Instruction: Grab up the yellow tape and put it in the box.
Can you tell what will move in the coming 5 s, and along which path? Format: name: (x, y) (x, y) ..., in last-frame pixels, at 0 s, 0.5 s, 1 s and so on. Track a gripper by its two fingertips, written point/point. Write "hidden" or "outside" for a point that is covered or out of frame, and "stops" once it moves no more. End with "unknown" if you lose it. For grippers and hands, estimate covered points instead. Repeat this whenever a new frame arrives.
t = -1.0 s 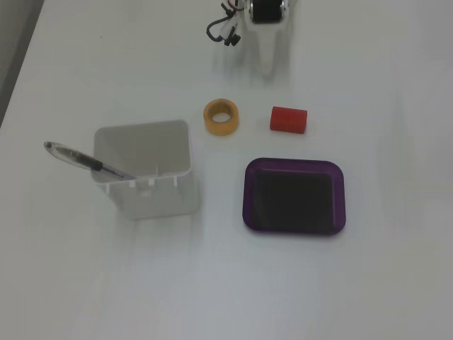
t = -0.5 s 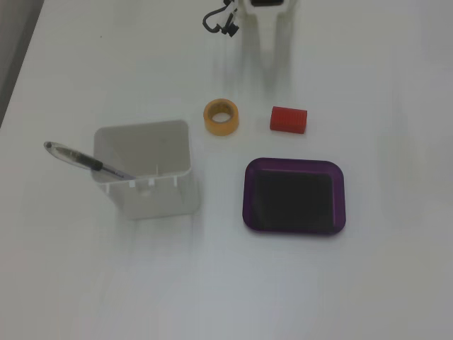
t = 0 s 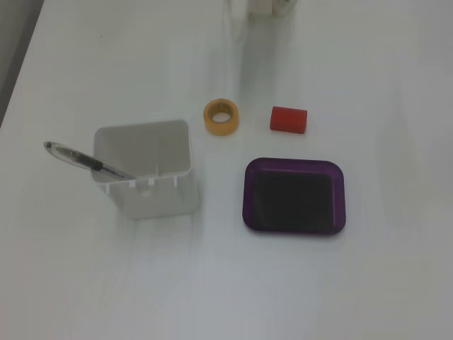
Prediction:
yellow tape roll: (221, 117) (221, 117) (221, 117) (221, 117) (221, 116) (222, 109) (257, 85) (308, 107) (303, 161) (273, 191) (272, 193)
gripper: (239, 48)/(240, 49) (233, 72)/(234, 87) (215, 87)/(214, 102) (214, 93)/(213, 108) (218, 91)/(217, 106) (223, 92)/(223, 94) (259, 67)/(259, 67) (307, 102)/(307, 102) (281, 170)/(281, 170) (273, 183)/(273, 183) (276, 151)/(280, 167)

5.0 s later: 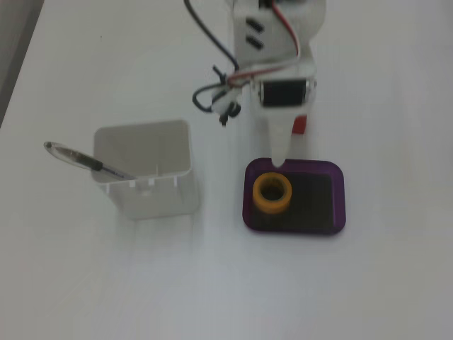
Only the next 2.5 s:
gripper: (276, 151)/(280, 167) (275, 18)/(279, 24) (269, 37)/(271, 40) (267, 65)/(269, 70) (265, 70)/(266, 74) (265, 69)/(265, 69)

